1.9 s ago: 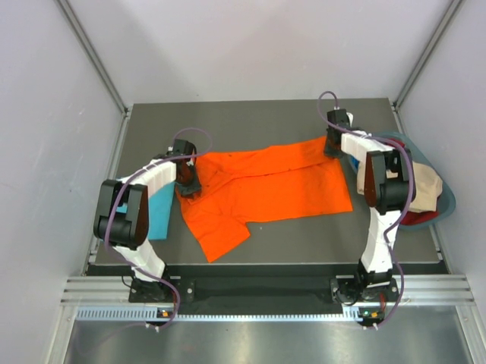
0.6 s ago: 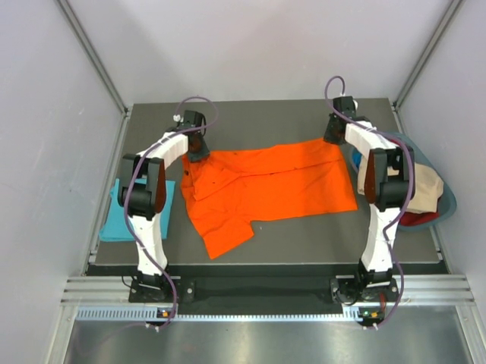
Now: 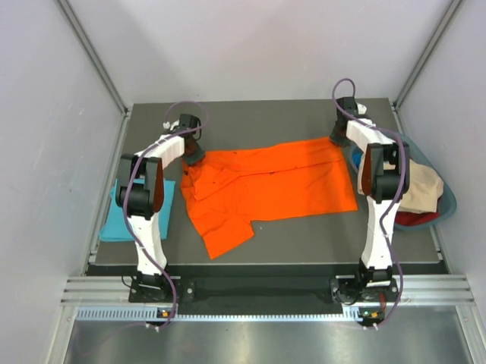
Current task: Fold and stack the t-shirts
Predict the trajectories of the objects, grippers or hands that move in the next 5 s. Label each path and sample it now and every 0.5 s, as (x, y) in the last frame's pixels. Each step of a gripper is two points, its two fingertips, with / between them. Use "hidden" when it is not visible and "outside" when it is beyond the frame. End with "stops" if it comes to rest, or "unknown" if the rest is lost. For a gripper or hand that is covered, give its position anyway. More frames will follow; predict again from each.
orange t-shirt: (261, 189) (261, 189) (261, 189) (261, 189) (258, 185) (257, 179) stops
robot's left gripper: (195, 164)/(200, 161) (198, 147)/(207, 145) (203, 154)/(212, 155) (204, 154)/(204, 154) (200, 148)/(200, 148) (209, 136)/(209, 136) (195, 123)/(204, 121) (214, 152)/(223, 152) (220, 151)/(228, 151) (229, 155)/(238, 157) (228, 165)/(237, 165)
robot's right gripper: (336, 145)/(339, 146) (336, 144)/(338, 145) (335, 144)/(338, 145) (336, 145)/(339, 146) (336, 145)/(339, 147) (348, 140)/(351, 142) (340, 134)/(343, 136) (287, 143)/(292, 144) (292, 158)/(297, 158) (292, 156)/(297, 156) (285, 161)/(290, 161)

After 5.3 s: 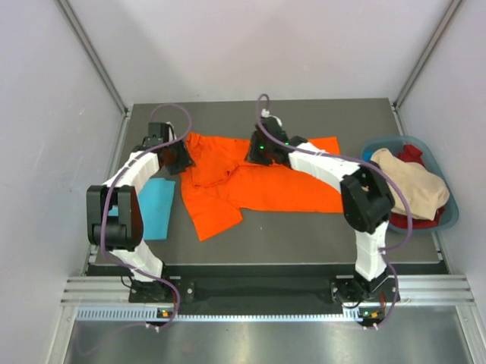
robot's left gripper: (187, 170)/(196, 166) (190, 182)/(198, 177) (193, 182)/(198, 178) (197, 180)/(197, 180) (196, 176)/(196, 176) (198, 189)/(201, 187) (183, 153)/(192, 148) (184, 146)/(191, 142) (186, 143)/(186, 143) (182, 141)/(187, 138) (183, 138)/(187, 134)
robot's right gripper: (247, 160)/(251, 161) (225, 163)/(232, 164) (229, 171)/(234, 172) (232, 172)/(232, 172) (235, 171)/(235, 171) (237, 177)/(238, 177) (253, 160)/(259, 160) (289, 143)/(291, 143) (312, 143)/(313, 143) (316, 141)/(317, 141) (316, 141)/(317, 141)

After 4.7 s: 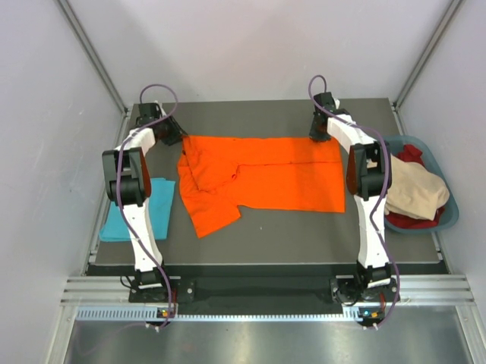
robot's left gripper: (182, 139)/(187, 135) (181, 137)/(185, 133) (186, 137)/(186, 137) (182, 137)/(182, 137) (179, 139)/(180, 137) (165, 139)/(171, 133) (212, 173)/(219, 171) (194, 216)/(201, 213) (190, 237)/(196, 232) (195, 233)/(196, 232) (198, 214)/(198, 214)
robot's right gripper: (316, 141)/(317, 141) (316, 141)/(317, 141) (316, 140)/(317, 141) (321, 139)/(322, 140) (323, 138)/(324, 138) (325, 127)/(329, 129) (322, 159)/(331, 163) (324, 170)/(333, 175) (324, 176)/(332, 181) (330, 183)/(339, 189) (336, 198)/(345, 208)

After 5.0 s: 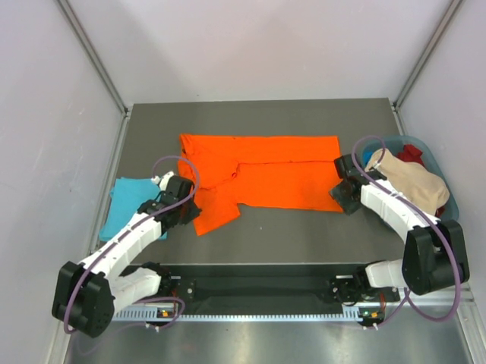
orange t-shirt: (254, 176) (254, 176) (254, 176) (254, 176) (254, 176) (256, 175) (257, 172) (259, 167) (260, 164) stops
robot's left gripper: (198, 213)/(198, 213) (194, 221)/(200, 217) (194, 234)/(203, 229) (194, 234)/(200, 229) (197, 229)/(198, 228) (196, 216)/(196, 216) (189, 191)/(189, 191) (186, 162)/(186, 162) (188, 157)/(188, 157) (190, 149)/(190, 149) (190, 150)/(190, 150)
robot's right gripper: (337, 199)/(345, 209) (337, 206)/(344, 215) (341, 209)/(342, 210) (342, 209)/(342, 209) (342, 210)/(342, 210) (343, 206)/(343, 206) (340, 189)/(340, 189) (337, 177)/(337, 177) (339, 174)/(339, 174) (342, 170)/(342, 170) (344, 169)/(344, 169)

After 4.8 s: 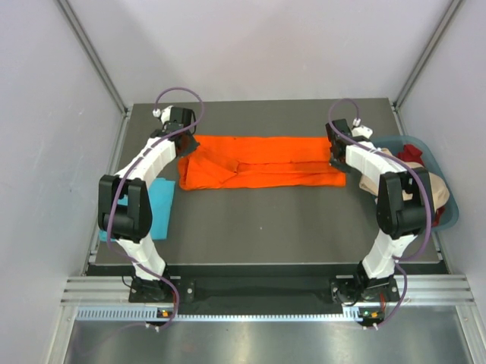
robot's left gripper: (190, 150)/(190, 150) (189, 148)/(189, 148) (191, 141)/(191, 141) (191, 148)/(191, 148) (189, 145)/(189, 145) (187, 142)/(190, 140) (202, 150)/(206, 148) (203, 163)/(209, 160) (205, 166)/(215, 161) (214, 170)/(223, 163) (222, 170)/(226, 168)
robot's right gripper: (344, 169)/(344, 169) (344, 169)/(344, 169) (342, 163)/(342, 163) (341, 167)/(341, 167) (340, 157)/(340, 157) (341, 154)/(346, 156) (333, 159)/(335, 160) (338, 171)/(340, 172) (338, 169)/(343, 171) (334, 161)/(342, 164) (334, 159)/(342, 162)

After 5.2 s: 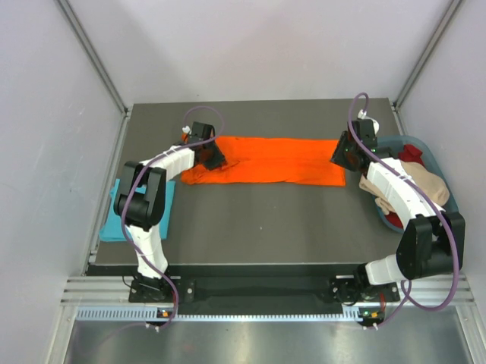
robot's left gripper: (222, 165)/(226, 162) (224, 145)/(230, 142) (177, 152)/(181, 147) (181, 169)/(185, 164) (179, 169)/(183, 164) (178, 168)/(182, 163) (177, 169)/(181, 164) (172, 170)/(178, 165) (171, 170)/(176, 164) (175, 175)/(181, 170) (186, 184)/(191, 179)
robot's right gripper: (334, 159)/(342, 163) (328, 158)/(336, 160) (244, 157)/(250, 152) (218, 169)/(220, 161) (219, 174)/(220, 165) (222, 171)/(222, 170) (221, 160)/(221, 160) (228, 149)/(228, 149) (236, 146)/(236, 146) (242, 145)/(247, 142) (274, 140)/(279, 139)

